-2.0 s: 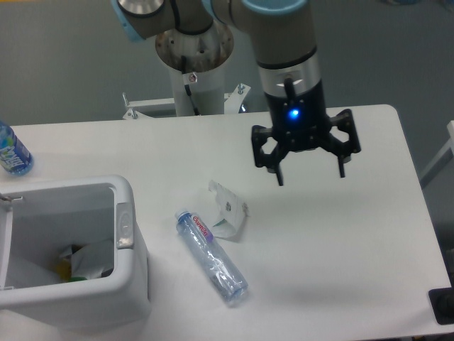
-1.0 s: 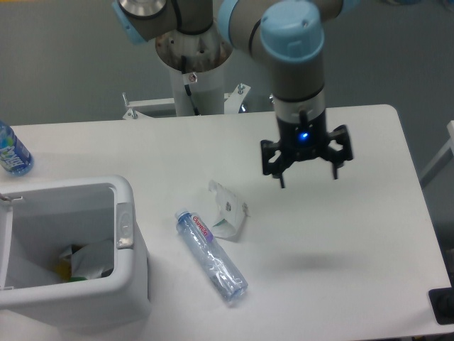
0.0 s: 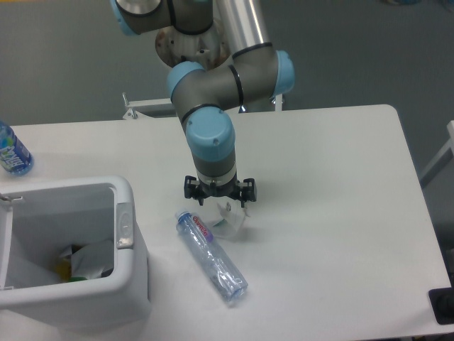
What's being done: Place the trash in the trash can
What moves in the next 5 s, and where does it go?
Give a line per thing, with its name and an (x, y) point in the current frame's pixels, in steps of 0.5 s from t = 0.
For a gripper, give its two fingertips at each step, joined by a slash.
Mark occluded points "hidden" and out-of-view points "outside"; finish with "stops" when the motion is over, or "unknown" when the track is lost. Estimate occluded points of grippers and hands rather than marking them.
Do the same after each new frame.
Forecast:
crumpled white wrapper: (228, 210) (233, 215) (240, 218) (256, 216) (219, 221) (165, 236) (111, 251) (93, 256) stops
gripper: (240, 203)/(202, 201) (230, 203)/(226, 203) (237, 204)/(237, 204) (267, 189)/(267, 189) (218, 190)/(218, 190) (75, 184)/(75, 184) (86, 184)/(16, 167) (213, 198)/(157, 199) (290, 234)/(247, 252) (288, 266)/(251, 285) (265, 284)/(229, 302)

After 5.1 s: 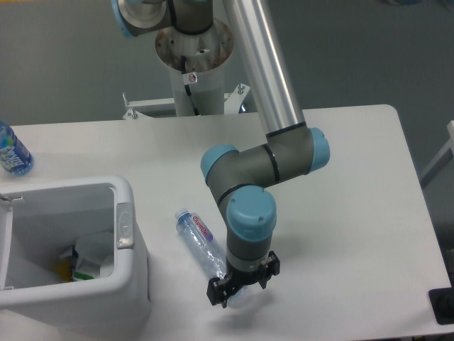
clear plastic bottle: (212, 257) (212, 257) (213, 256) (214, 255) (237, 258) (262, 257) (216, 237) (130, 231) (60, 244) (79, 238) (67, 247)
gripper: (259, 286)/(223, 303) (254, 282)/(218, 299) (252, 280)/(220, 295) (246, 284)/(226, 294) (259, 286)/(238, 295) (334, 295)/(302, 305) (277, 250)/(234, 255) (122, 254)/(75, 251) (73, 276)/(29, 270) (97, 273)/(25, 262) (267, 234)/(204, 249)

